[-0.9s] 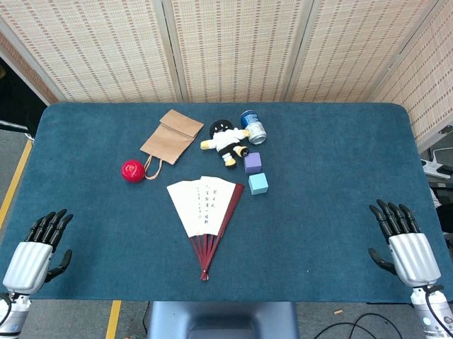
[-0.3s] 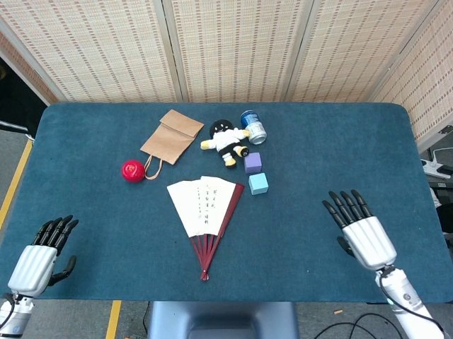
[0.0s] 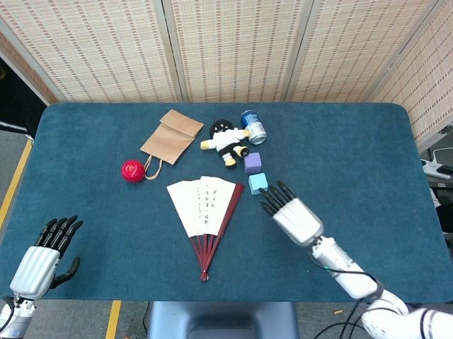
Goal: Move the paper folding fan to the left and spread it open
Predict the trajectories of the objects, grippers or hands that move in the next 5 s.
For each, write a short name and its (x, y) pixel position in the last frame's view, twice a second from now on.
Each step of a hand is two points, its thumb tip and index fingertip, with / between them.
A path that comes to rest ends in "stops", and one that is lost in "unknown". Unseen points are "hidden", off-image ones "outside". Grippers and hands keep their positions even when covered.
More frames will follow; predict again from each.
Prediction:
paper folding fan: (206, 213) (206, 213) (206, 213) (204, 213) (196, 209) (177, 209) (150, 213) (134, 215) (126, 211) (123, 204) (122, 204)
left robot hand: (77, 258)/(82, 222) (75, 258)/(79, 222) (79, 258)/(85, 222) (79, 257)/(85, 222) (77, 255)/(81, 219) (100, 252)/(104, 221) (125, 241)/(126, 211) (132, 232)/(129, 198) (131, 228)/(126, 196) (130, 226)/(120, 200) (132, 221)/(120, 199)
right robot hand: (273, 215)/(260, 203) (231, 217)/(223, 207) (222, 215)/(216, 206) (215, 217)/(210, 208) (204, 214)/(197, 204) (184, 207)/(177, 191) (157, 203)/(151, 184) (139, 204)/(133, 185) (133, 198)/(129, 178) (133, 191)/(129, 170) (132, 191)/(128, 170)

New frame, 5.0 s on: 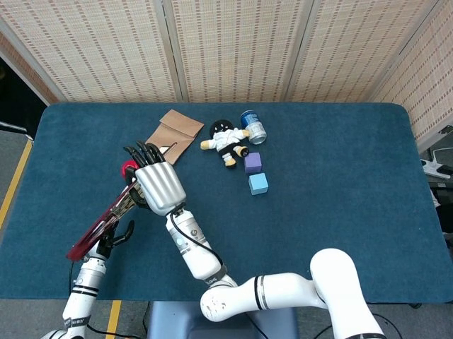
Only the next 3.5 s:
paper folding fan: (122, 204) (122, 196) (143, 170) (156, 182) (139, 192) (125, 201) (125, 214) (130, 235)
red apple: (133, 171) (133, 171) hidden (133, 171) (127, 170) (117, 171) (117, 174) (119, 175)
left robot hand: (132, 221)/(120, 199) (105, 218)/(106, 194) (94, 215)/(99, 195) (95, 209)/(95, 188) (95, 217)/(85, 183) (90, 225)/(72, 186) (89, 234)/(78, 196) (91, 251)/(91, 220)
right robot hand: (132, 191)/(128, 170) (137, 184)/(134, 164) (161, 190)/(153, 169) (188, 199)/(182, 183) (212, 215)/(204, 205) (245, 235)/(236, 225) (273, 239)/(262, 225) (280, 239)/(266, 218)

